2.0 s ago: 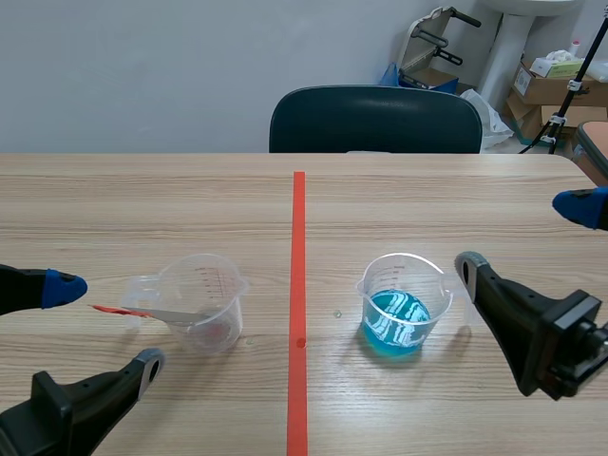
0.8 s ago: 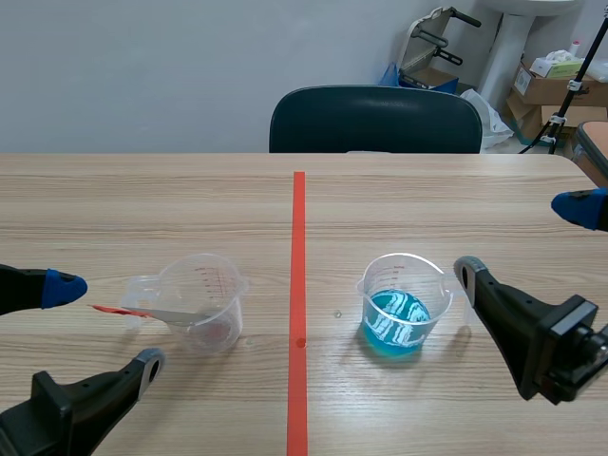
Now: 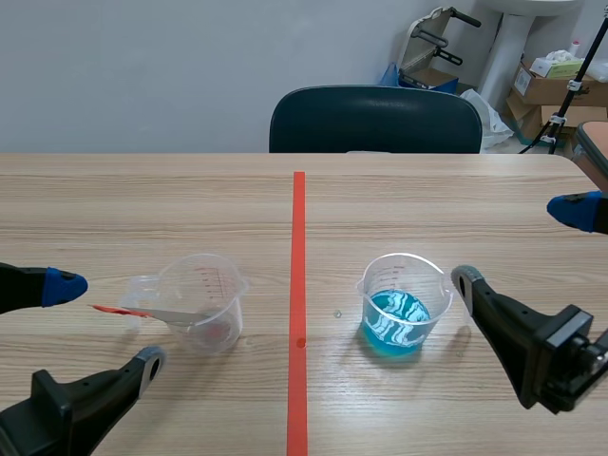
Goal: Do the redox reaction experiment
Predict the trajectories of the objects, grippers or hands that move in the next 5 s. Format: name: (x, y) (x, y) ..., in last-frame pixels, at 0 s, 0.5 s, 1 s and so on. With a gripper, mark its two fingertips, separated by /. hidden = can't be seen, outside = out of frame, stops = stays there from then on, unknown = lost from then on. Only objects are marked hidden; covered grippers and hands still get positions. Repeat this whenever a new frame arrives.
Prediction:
metal plate with red tape tab: (161, 315) (161, 315) (161, 315) (161, 315) (161, 315) (161, 315) (161, 315) (167, 305) (170, 288) (164, 245) (153, 213)
robot's left gripper: (72, 286)/(145, 341) (46, 284)/(121, 345) outside outside stops
robot's right gripper: (471, 269)/(560, 206) (405, 262)/(488, 187) (310, 249)/(385, 159) (202, 296)/(268, 185) (126, 368)/(188, 247) (95, 361)/(158, 247) (108, 304)/(151, 236) (133, 261)/(137, 254) (135, 258)/(136, 257) (123, 192)/(124, 190) (97, 101)/(99, 100)

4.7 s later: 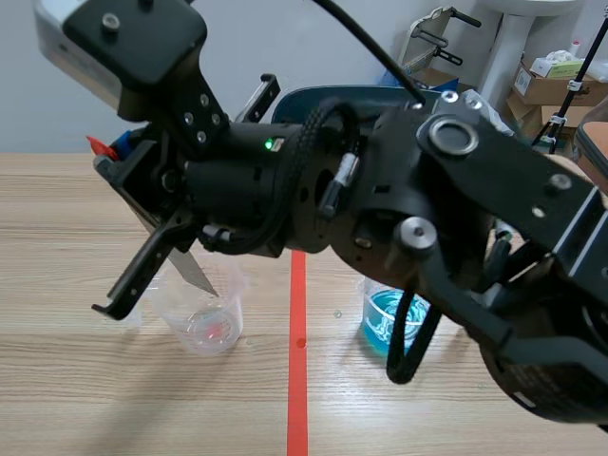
metal plate with red tape tab: (161, 228) (148, 203) (134, 179) (132, 181) (133, 180) (133, 180) (133, 180) (141, 177) (191, 166) (288, 168) (370, 176)
robot's right gripper: (111, 155)/(113, 154) (86, 85)/(88, 84) (85, 79)/(87, 78) (85, 79)/(87, 78) (85, 79)/(87, 78) (85, 79)/(87, 78) (85, 79)/(87, 78) (88, 80)/(90, 79) (149, 63)/(151, 61) (276, 82)/(278, 81) (382, 83)/(382, 81)

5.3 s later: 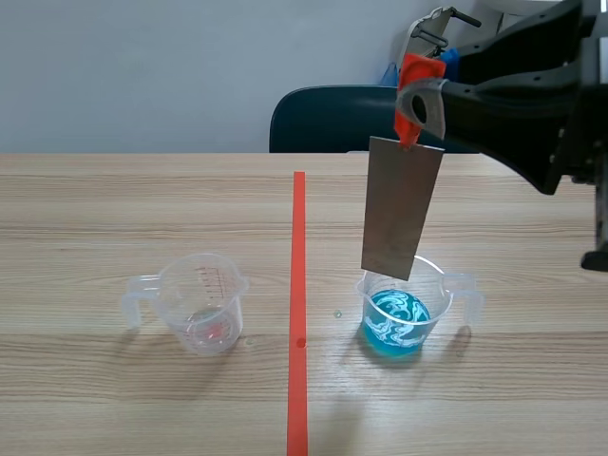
metal plate with red tape tab: (404, 185) (427, 192) (439, 175) stops
robot's right gripper: (416, 90)/(416, 89) (441, 103)/(442, 101) (455, 86)/(455, 84) stops

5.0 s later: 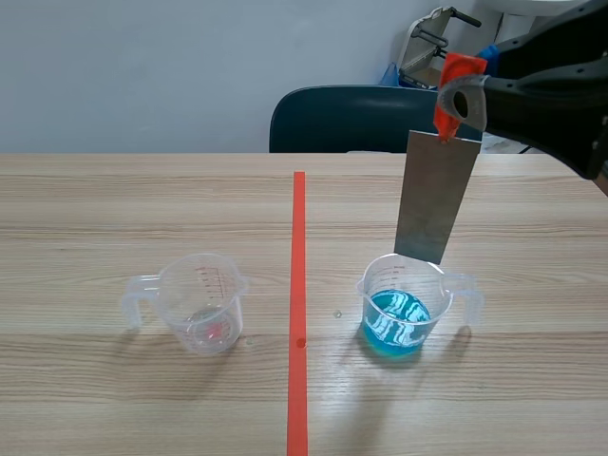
robot's left gripper: outside outside (51, 235)/(51, 235) (176, 226)/(176, 226) (265, 235)/(265, 235) (314, 220)/(314, 220) (334, 224)/(334, 224) (357, 223)/(357, 223) (293, 235)/(293, 235) (123, 234)/(186, 314) outside/(23, 429)

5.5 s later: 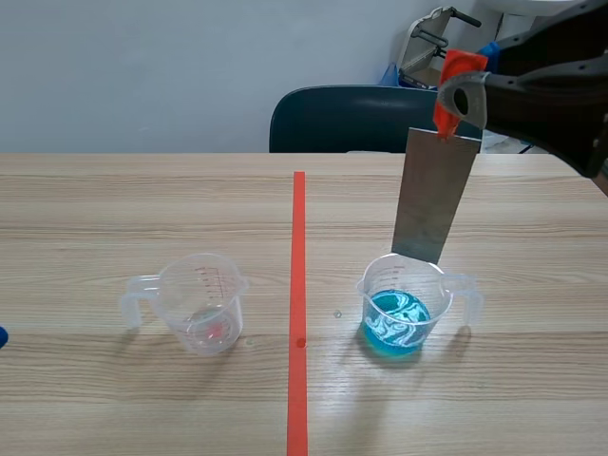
metal plate with red tape tab: (437, 175) (437, 175) (437, 175) (437, 175) (437, 175) (436, 176) (429, 180) (431, 199) (429, 223) (418, 261) (414, 271)
robot's right gripper: (455, 83)/(456, 81) (455, 83)/(456, 81) (455, 83)/(456, 81) (455, 83)/(456, 81) (455, 83)/(456, 81) (455, 83)/(456, 81) (445, 91)/(446, 89) (452, 114)/(452, 112) (436, 151)/(436, 149) (426, 196)/(426, 195) (421, 216)/(421, 215)

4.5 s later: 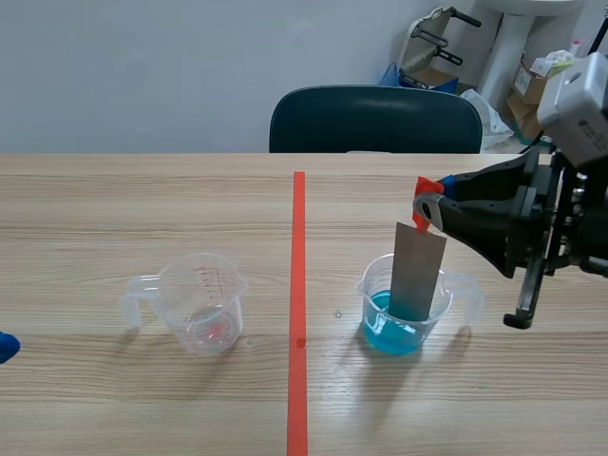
robot's right gripper: (426, 196)/(426, 195) (421, 216)/(421, 215) stops

